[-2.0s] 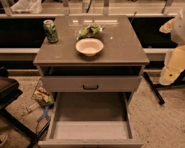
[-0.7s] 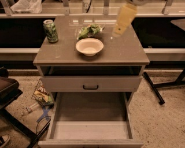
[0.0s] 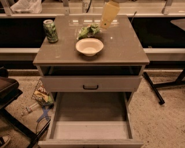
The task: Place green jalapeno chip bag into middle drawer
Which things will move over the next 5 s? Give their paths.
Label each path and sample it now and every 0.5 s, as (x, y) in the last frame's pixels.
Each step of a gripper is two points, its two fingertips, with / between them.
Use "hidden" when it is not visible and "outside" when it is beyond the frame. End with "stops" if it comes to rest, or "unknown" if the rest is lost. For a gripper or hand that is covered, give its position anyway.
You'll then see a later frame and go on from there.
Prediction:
green jalapeno chip bag: (90, 31) (90, 31) (90, 31) (90, 31) (90, 30) (90, 30) (90, 30) (89, 30) (88, 23) (95, 10) (102, 1)
robot gripper with yellow fingers: (103, 30)/(105, 1) (97, 32)/(102, 7) (91, 35)/(97, 14) (89, 34)/(94, 18) (88, 33)/(92, 22) (87, 31)/(91, 25) (87, 29)/(90, 27) (86, 28)/(89, 26) (85, 21)/(88, 19) (88, 12)/(91, 8) outside

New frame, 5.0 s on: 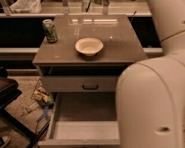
green jalapeno chip bag: (102, 1) (120, 1) hidden hidden (125, 10) (126, 13) (121, 36) (119, 75) (116, 97) (113, 110) (110, 114)
robot gripper with yellow fingers: outside outside outside outside (118, 2)/(123, 0) (118, 6)/(123, 2) (116, 31)/(121, 24) (116, 71)/(120, 65) (115, 95)/(118, 89) (111, 108)/(115, 103) (108, 112)/(111, 107)

